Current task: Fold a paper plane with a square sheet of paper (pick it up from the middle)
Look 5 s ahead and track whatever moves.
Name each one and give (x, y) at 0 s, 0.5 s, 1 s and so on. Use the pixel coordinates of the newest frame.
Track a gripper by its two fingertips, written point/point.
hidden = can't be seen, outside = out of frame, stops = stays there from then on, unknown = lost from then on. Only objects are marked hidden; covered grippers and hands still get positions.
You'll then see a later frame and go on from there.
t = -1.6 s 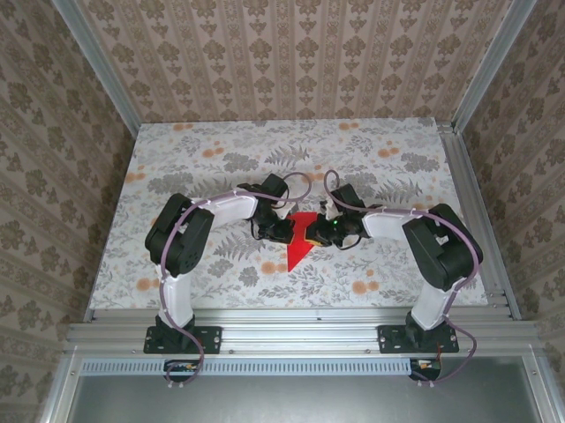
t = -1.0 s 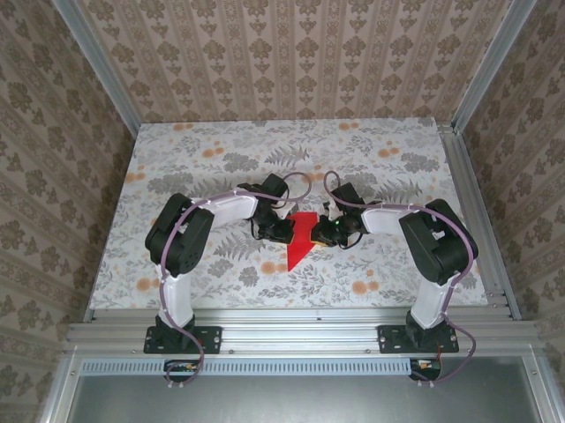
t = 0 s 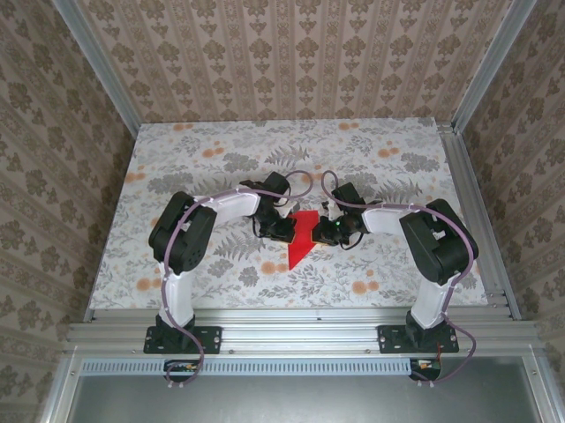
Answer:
robot's right gripper: (313, 240)/(315, 241) (314, 239)/(318, 240) (326, 234)/(330, 235) (322, 232)/(325, 233) (314, 238)/(317, 239) stops

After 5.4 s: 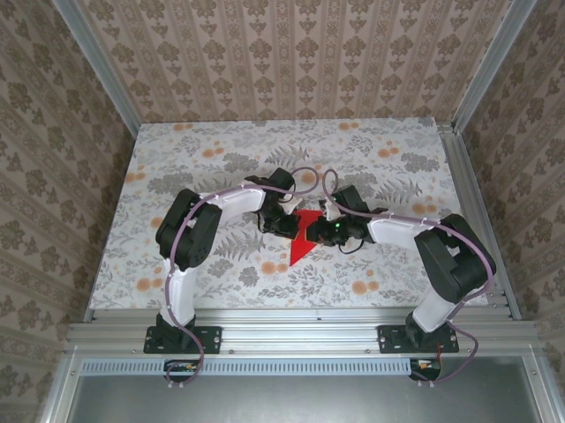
robot's right gripper: (305, 238)/(308, 240) (289, 253)/(293, 254) (287, 260)/(290, 261) (287, 262)/(290, 263) (286, 265)/(289, 266) (288, 275)/(291, 275) (291, 258)/(295, 258) (300, 255)/(303, 256) (305, 239)/(309, 240) (313, 236)/(317, 237) (321, 229)/(328, 232)

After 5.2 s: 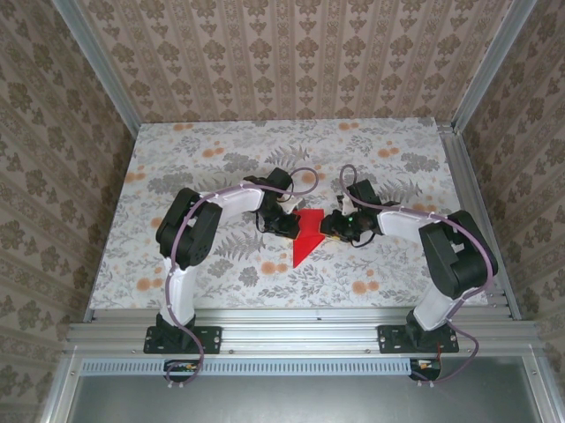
robot's right gripper: (320, 231)/(327, 235) (316, 235)/(322, 239) (316, 235)/(317, 236) (319, 239)/(319, 239) (318, 239)/(319, 239) (318, 238)/(319, 238) (313, 235)/(313, 236) (308, 231)/(309, 231) (305, 231)/(305, 232) stops

